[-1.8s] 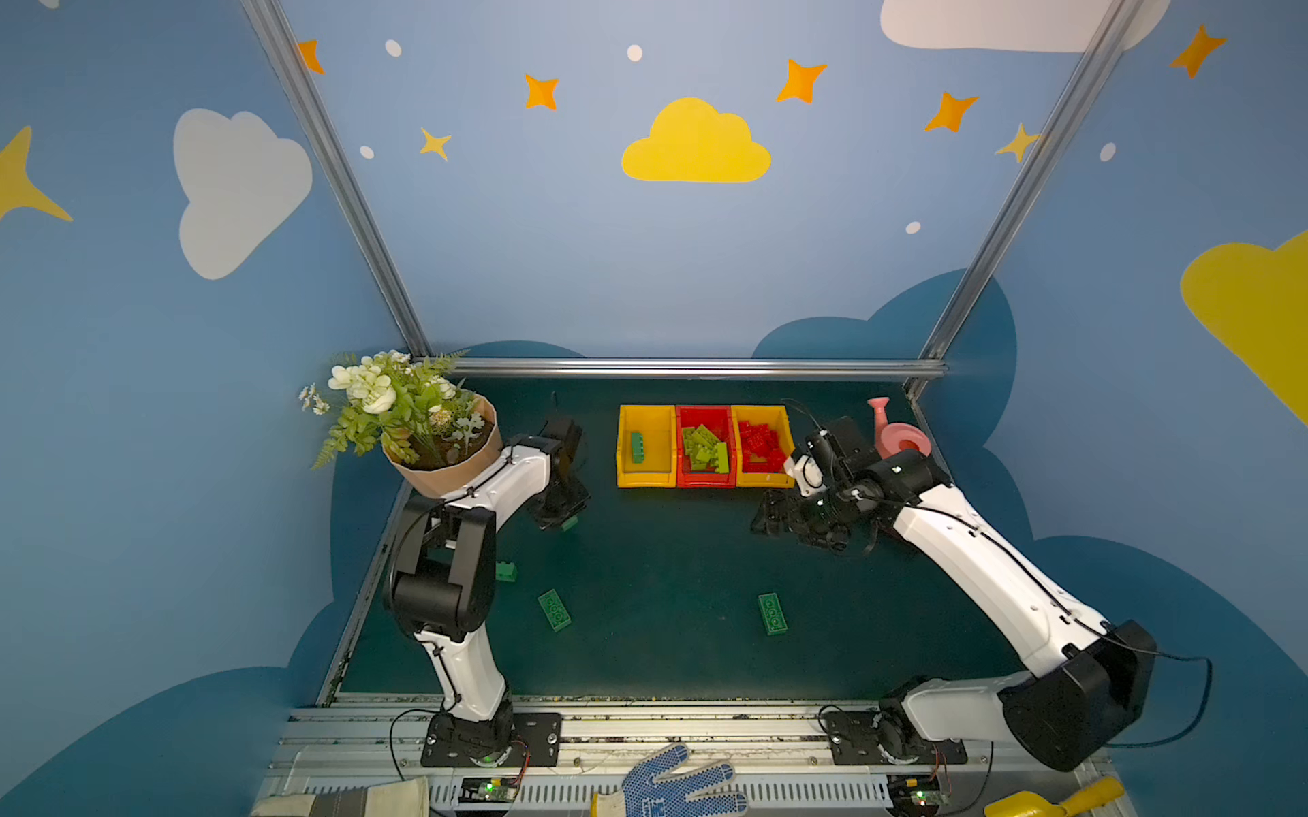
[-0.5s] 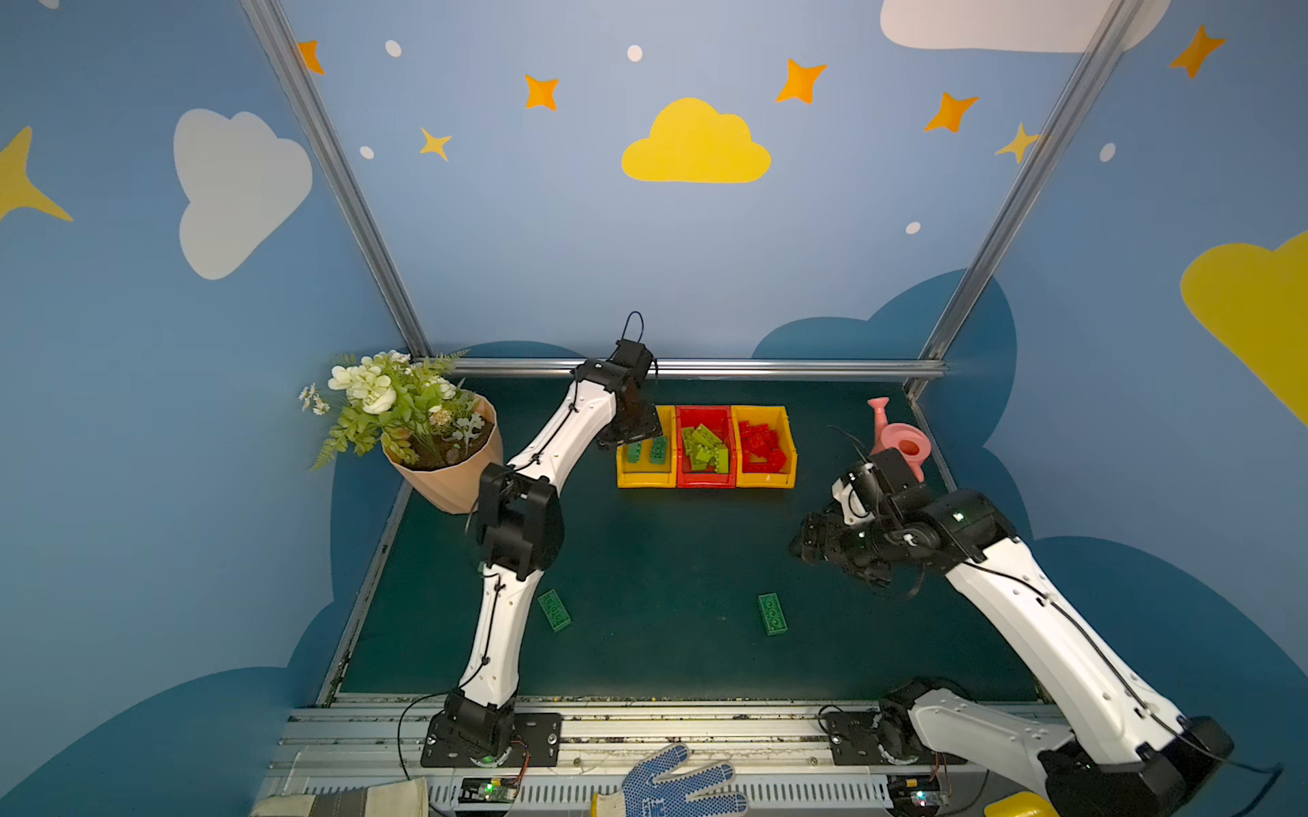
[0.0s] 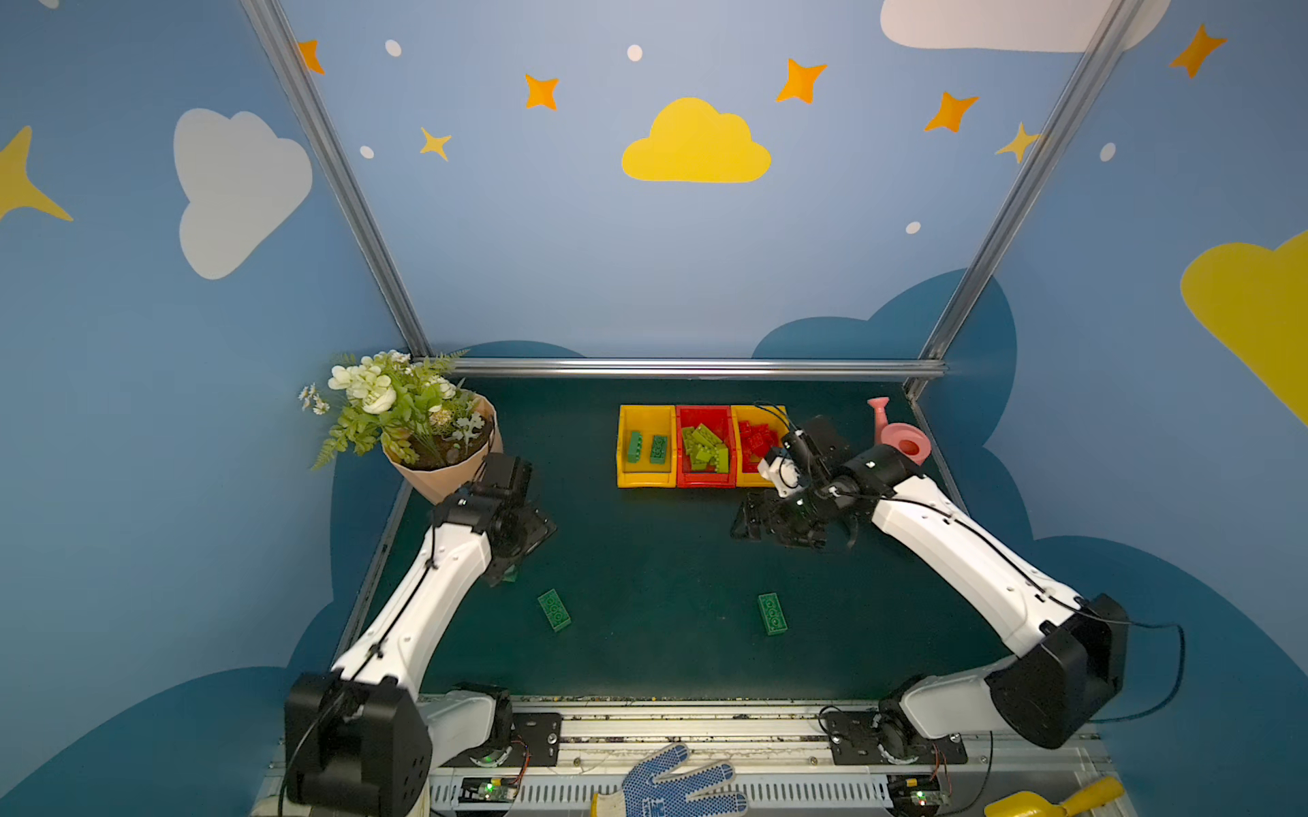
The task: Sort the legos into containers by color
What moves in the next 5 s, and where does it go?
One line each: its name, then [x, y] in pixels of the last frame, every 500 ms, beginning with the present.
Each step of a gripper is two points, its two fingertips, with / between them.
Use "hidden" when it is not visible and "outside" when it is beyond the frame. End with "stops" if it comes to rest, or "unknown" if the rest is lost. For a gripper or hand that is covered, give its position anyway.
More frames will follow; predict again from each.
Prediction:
dark green lego brick: [497, 570] [497, 570] [497, 570] [497, 570] [499, 572] [552, 478] [634, 433] [658, 438] stops
left gripper: [550, 529]/[515, 560] [529, 539]/[495, 580] [519, 539]/[474, 598] [517, 543]/[474, 596] [505, 560]/[488, 580] [560, 468]/[542, 484] [641, 423]/[623, 433] [654, 432]/[625, 443] [616, 493]/[569, 519] [575, 573]/[530, 607] [571, 593]/[537, 615]
right gripper: [732, 533]/[744, 504] [706, 545]/[718, 513] [715, 554]/[728, 519] [713, 554]/[726, 519] [711, 547]/[723, 515] [717, 545]/[728, 511] [747, 552]/[758, 517] [767, 563]/[779, 528] [753, 565]/[765, 529] [739, 567]/[751, 531] [741, 571]/[753, 536]

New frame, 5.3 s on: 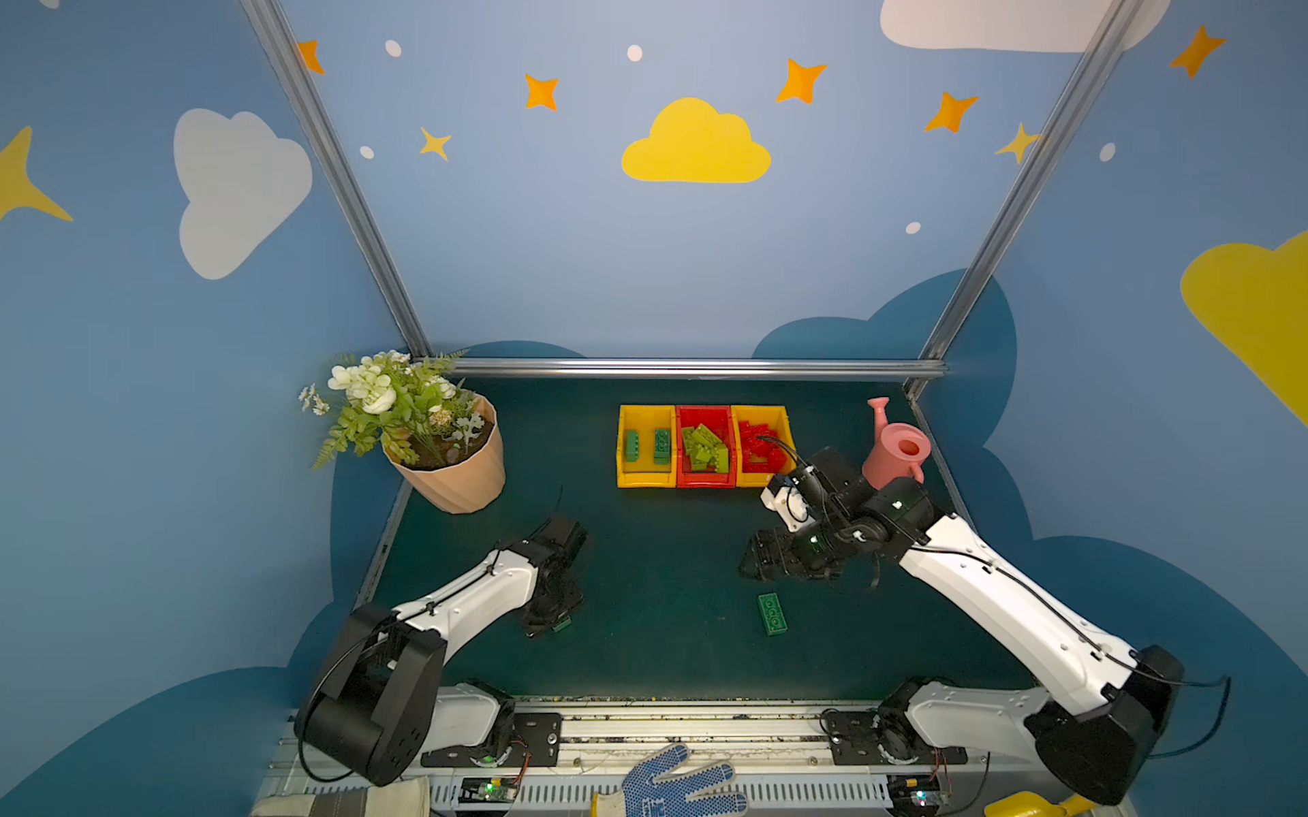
dark green lego brick: [554, 609] [585, 523] [636, 450] stops
dark green lego brick: [771, 613] [771, 613] [771, 613] [771, 613] [771, 613] [763, 609] [756, 606] [740, 588] [666, 490] [664, 453] [652, 451]
left gripper: [568, 605]/[542, 619] [597, 517]/[572, 529] [646, 444]/[625, 451] [670, 433]/[634, 439] [658, 447]/[623, 453] [628, 474]/[608, 489] [598, 500]/[592, 525] [568, 519]/[574, 554] [556, 502]/[566, 539] [552, 494]/[562, 533] [550, 490]/[560, 529]
right gripper: [742, 574]/[754, 539] [734, 566]/[746, 529] [752, 559]/[765, 522] [777, 564]/[789, 527] [764, 576]/[773, 539] [755, 585]/[770, 560] [746, 593]/[767, 581] [728, 586]/[754, 584] [656, 486]/[681, 486] [654, 451]/[676, 451] [642, 443]/[664, 445]

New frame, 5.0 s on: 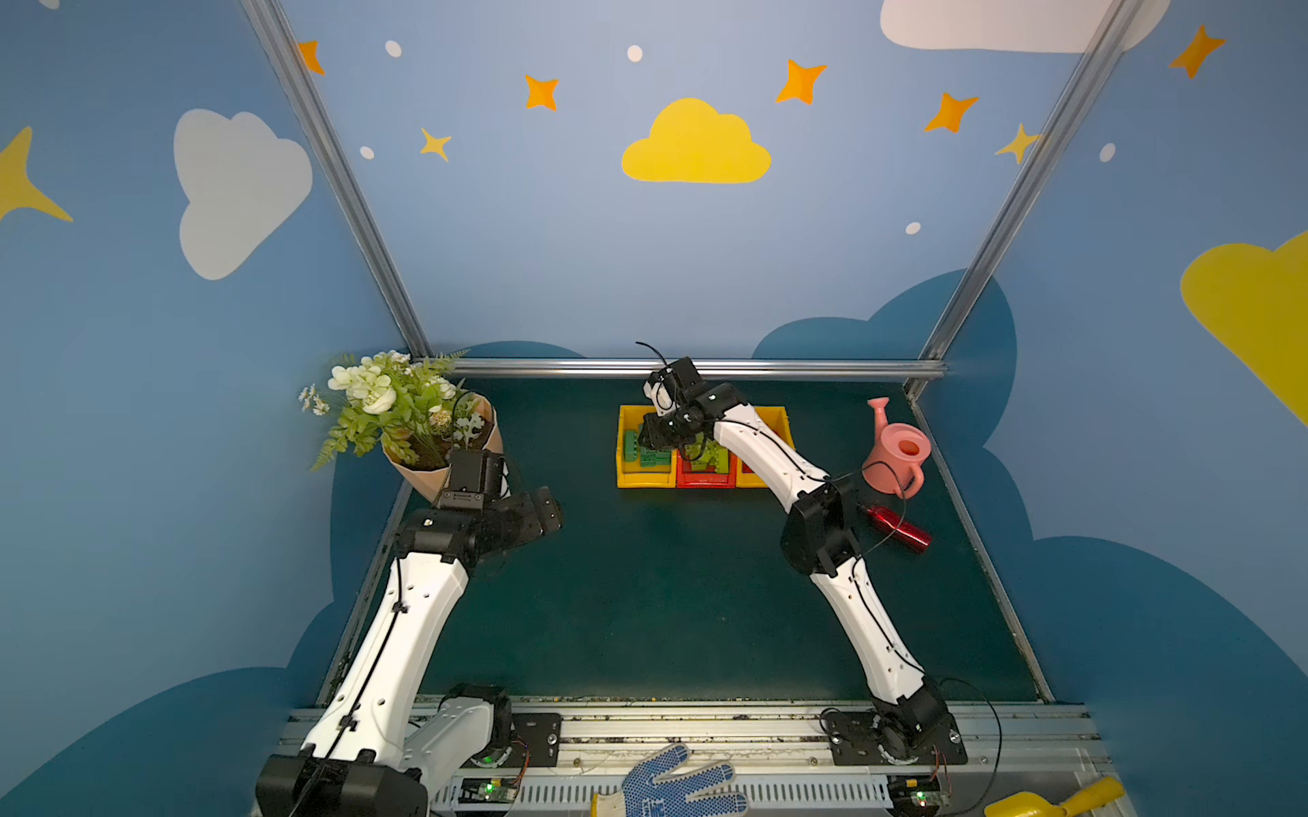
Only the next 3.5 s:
right gripper: [642, 443]/[664, 445] [632, 431]/[652, 425] [716, 481]/[732, 481] [824, 566]/[826, 537] [842, 547]/[844, 517] [827, 530]/[829, 503] stops

